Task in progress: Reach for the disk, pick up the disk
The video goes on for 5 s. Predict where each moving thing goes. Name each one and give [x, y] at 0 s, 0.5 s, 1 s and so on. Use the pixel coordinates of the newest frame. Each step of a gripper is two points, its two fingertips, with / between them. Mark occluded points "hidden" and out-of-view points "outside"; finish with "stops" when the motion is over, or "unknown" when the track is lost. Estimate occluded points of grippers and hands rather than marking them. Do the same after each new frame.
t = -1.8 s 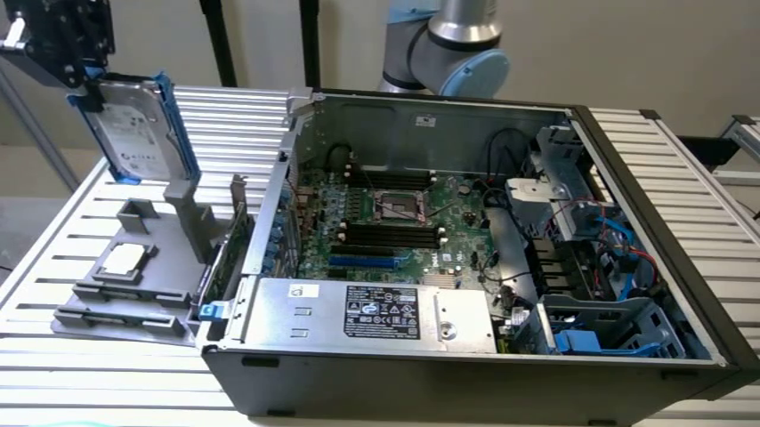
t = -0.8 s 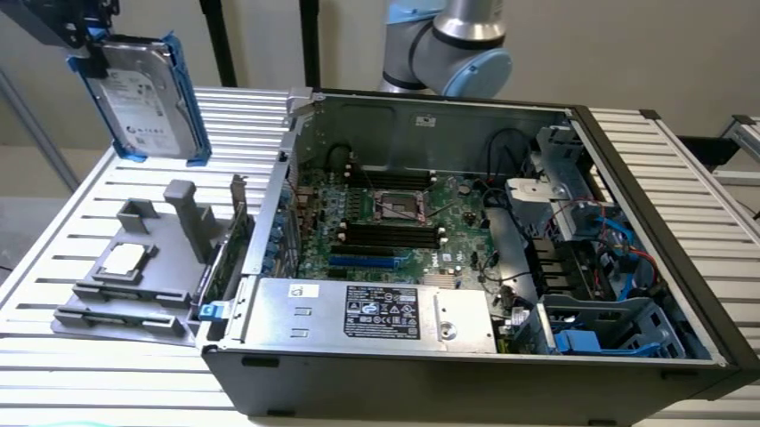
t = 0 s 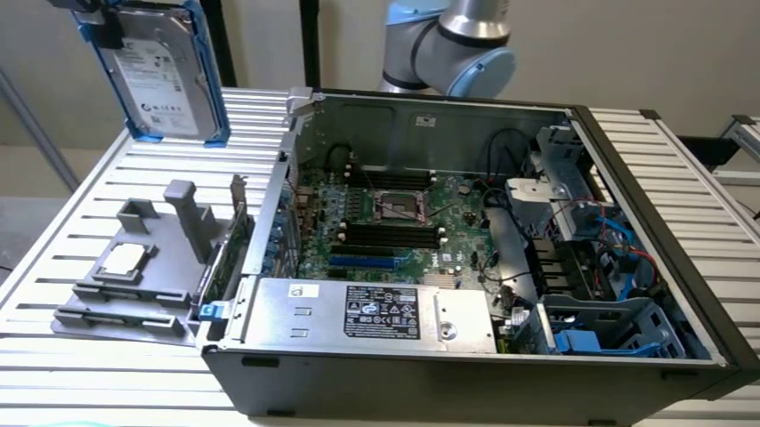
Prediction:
hard disk in blue caddy: [160, 71] [177, 66] [194, 62] [216, 65] [238, 67] [260, 70] [281, 76] [306, 81] [331, 87] [357, 93] [382, 101]
black robot gripper: [109, 47]/[114, 42] [126, 39]/[130, 33] [144, 32]/[147, 27] [167, 35]/[171, 29] [191, 37]/[194, 31] [215, 40]/[218, 34] [240, 46]/[242, 39] [265, 53]/[267, 46] [289, 60]/[290, 52] [315, 67]/[316, 58] [343, 74]/[343, 65]

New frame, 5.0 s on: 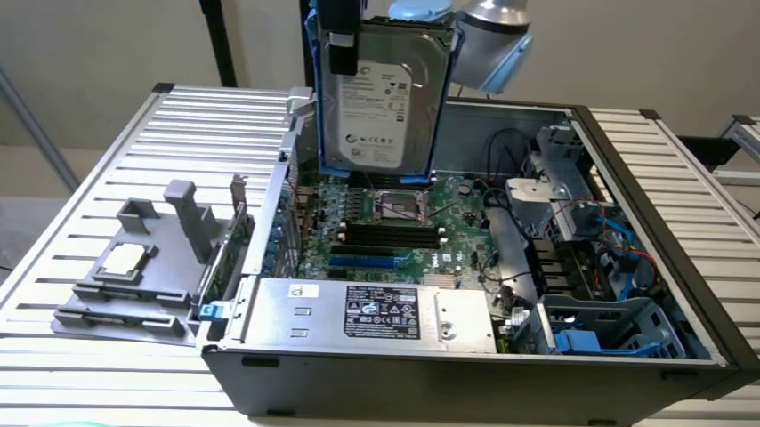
hard disk in blue caddy: [382, 101] [411, 107] [439, 114] [467, 121] [498, 127] [527, 133] [558, 140] [584, 146] [607, 152] [630, 158] [646, 165]
black robot gripper: [343, 74]/[343, 65] [373, 80]/[372, 72] [403, 87]/[402, 78] [433, 95]/[432, 85] [464, 101]/[462, 92] [496, 108]/[493, 99] [528, 115]/[525, 105] [558, 120]/[554, 111] [585, 124]/[580, 115] [613, 129]/[607, 119] [634, 137]/[628, 127]

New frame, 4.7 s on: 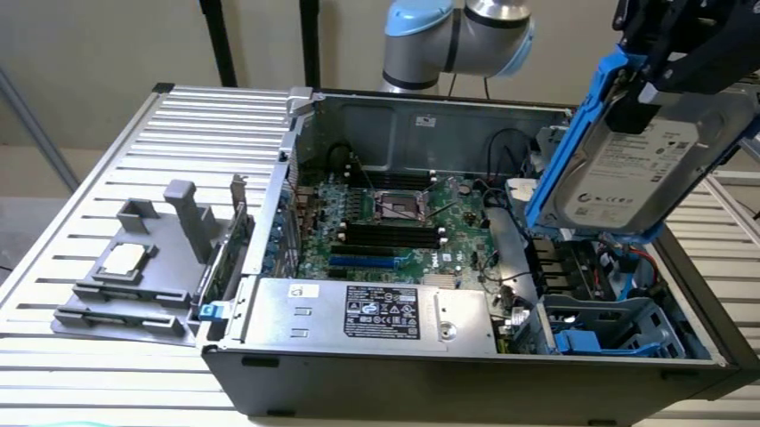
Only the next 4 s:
hard disk in blue caddy: [639, 160] [650, 168] [662, 177] [673, 185] [682, 191] [685, 196] [690, 201] stops
black robot gripper: [623, 130]/[617, 121] [641, 141]/[635, 131] [659, 151]/[652, 141] [677, 161]/[670, 151] [690, 170]/[682, 159] [695, 176]/[688, 165] [702, 181]/[694, 171] [706, 185]/[699, 174] [709, 186]/[702, 176]

